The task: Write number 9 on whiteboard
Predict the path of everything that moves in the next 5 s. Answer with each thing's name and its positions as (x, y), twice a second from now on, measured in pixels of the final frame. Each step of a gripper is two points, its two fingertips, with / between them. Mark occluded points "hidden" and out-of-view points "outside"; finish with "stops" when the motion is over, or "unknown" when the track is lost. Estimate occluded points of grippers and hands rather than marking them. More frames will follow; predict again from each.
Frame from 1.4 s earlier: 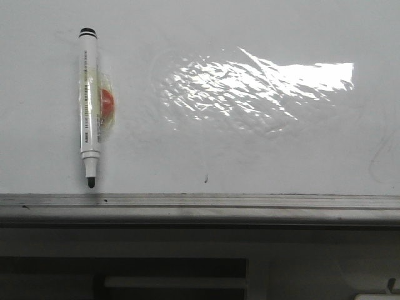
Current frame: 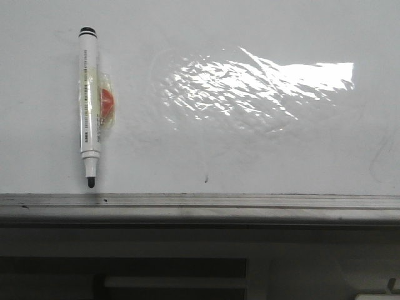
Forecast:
white marker with taped red magnet: (89, 107) (89, 107) (89, 107) (89, 107) (89, 107) (89, 107) (89, 107) (88, 107) (144, 108) (192, 112) (198, 116)
left gripper: outside outside outside outside outside (20, 80)/(14, 82) (65, 111)/(49, 111) (110, 142)/(84, 140) (147, 167)/(122, 153) (179, 192)/(154, 167) (182, 200)/(158, 172)
right gripper: outside outside outside outside outside outside outside outside outside (320, 36)/(356, 35) (206, 69)/(249, 61)

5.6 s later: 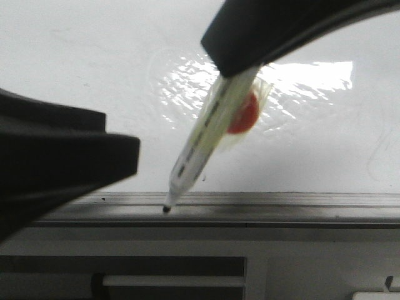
white marker with taped red magnet: (219, 111) (291, 0) (227, 0) (246, 0) (239, 46) (210, 64) (190, 79) (161, 90) (110, 106) (102, 111) (101, 110)
left gripper: (138, 156)/(105, 130) (9, 17)/(0, 28) (12, 30)/(0, 37) (12, 30)/(0, 37) (58, 57)/(38, 53) (171, 122)/(135, 90) (192, 129)/(162, 109) (169, 132)/(144, 117) (129, 133)/(106, 118) (141, 131)/(104, 106) (84, 88)/(42, 120)
right gripper: (213, 60)/(253, 52) outside outside outside (243, 2)/(267, 3) (215, 7)/(245, 12) (184, 21)/(221, 30) (163, 20)/(231, 43) (158, 27)/(244, 54) (161, 36)/(249, 61) outside

